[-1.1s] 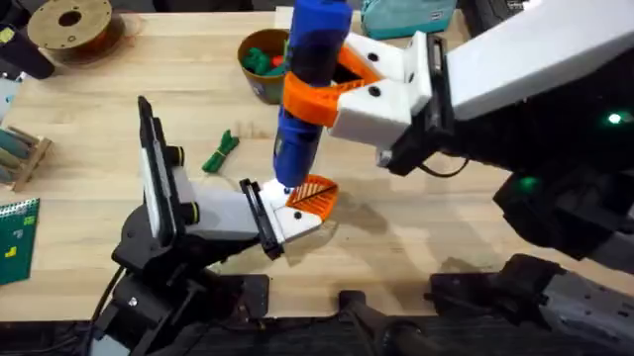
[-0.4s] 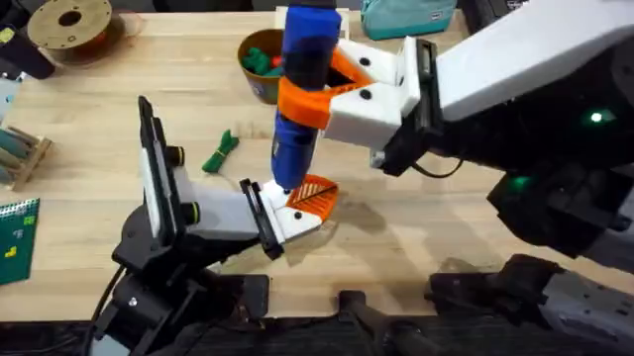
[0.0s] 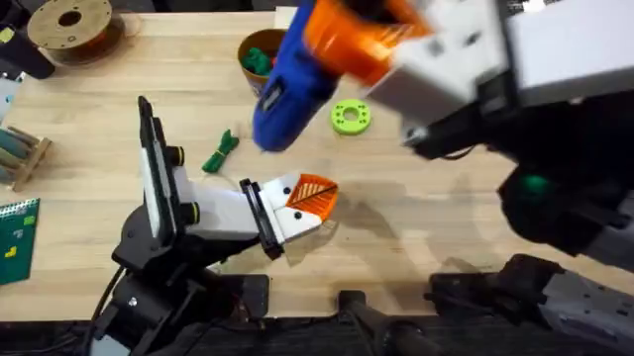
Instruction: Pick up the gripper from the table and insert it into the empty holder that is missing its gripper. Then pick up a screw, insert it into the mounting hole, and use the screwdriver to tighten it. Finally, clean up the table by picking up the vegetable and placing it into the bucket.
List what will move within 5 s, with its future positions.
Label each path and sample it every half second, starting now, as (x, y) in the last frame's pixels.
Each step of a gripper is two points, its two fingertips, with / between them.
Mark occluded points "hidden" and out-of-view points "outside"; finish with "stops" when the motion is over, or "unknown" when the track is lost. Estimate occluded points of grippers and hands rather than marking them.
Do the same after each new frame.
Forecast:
blue electric screwdriver: (311, 47) (352, 54) (417, 55) hidden hidden (436, 106) stops
green toy vegetable bundle: (221, 151) (221, 151) (221, 151) (221, 151) (221, 151) (221, 151) (221, 151) (221, 151) (224, 143) (237, 99) (251, 56)
left gripper: (336, 184)/(338, 187) (336, 184)/(338, 187) (336, 184)/(338, 187) (336, 184)/(338, 187) (332, 176)/(343, 196) (284, 146)/(328, 184) (226, 127)/(288, 140) (198, 125)/(258, 131) (199, 133)/(245, 147) (221, 91)/(252, 100) (243, 49)/(259, 53)
right gripper: (308, 35)/(330, 3) (335, 40)/(354, 15) (401, 64)/(411, 41) (422, 116)/(428, 91) (401, 135)/(416, 77) (397, 139)/(436, 86) (400, 131)/(457, 92) (394, 134)/(449, 94) stops

